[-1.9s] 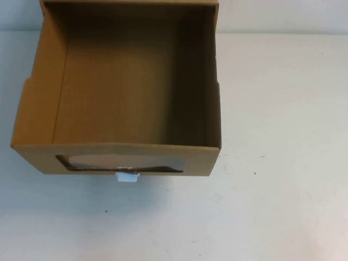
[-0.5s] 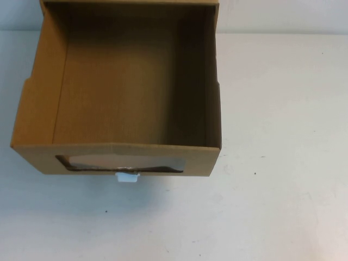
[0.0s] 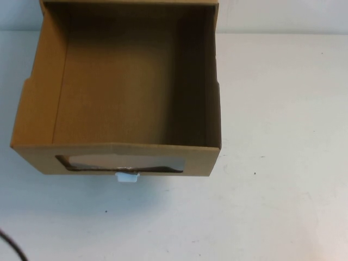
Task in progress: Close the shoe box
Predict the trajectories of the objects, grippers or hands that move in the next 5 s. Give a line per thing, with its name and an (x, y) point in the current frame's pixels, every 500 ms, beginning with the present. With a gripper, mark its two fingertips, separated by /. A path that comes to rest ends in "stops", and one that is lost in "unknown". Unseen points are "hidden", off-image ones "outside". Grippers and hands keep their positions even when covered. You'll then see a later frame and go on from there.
right gripper: outside outside outside outside outside outside (278, 147)/(277, 141) (170, 208)/(172, 202) (148, 210)/(152, 206) (142, 194)/(146, 189) (135, 181)/(139, 177)

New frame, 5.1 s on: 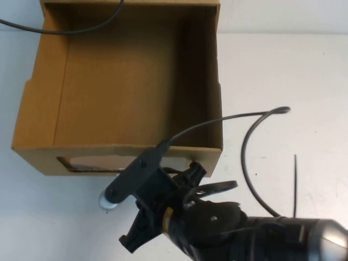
brown cardboard shoe box drawer: (121, 90) (124, 88) (126, 79) (128, 61) (128, 50) (128, 47) (128, 47) (129, 43) (130, 39) (131, 35) (131, 34)
right gripper: (134, 179)/(138, 175) (128, 171)/(132, 167) (126, 154)/(130, 150) (125, 119)/(128, 115) (125, 108)/(127, 102) (123, 99)/(124, 93) (120, 78)/(119, 72) (119, 57)/(118, 52) (121, 37)/(119, 33) (123, 26)/(122, 22) (126, 28)/(125, 23)

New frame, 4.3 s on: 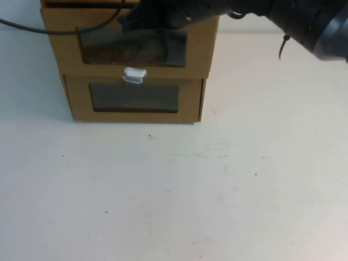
right gripper: (121, 26)/(120, 21) (125, 27)/(124, 23) (128, 29)/(128, 24) (132, 29)/(131, 25) (143, 15)/(142, 10) (231, 23)/(230, 17) outside outside (322, 187)/(328, 178) (318, 188)/(324, 179) outside

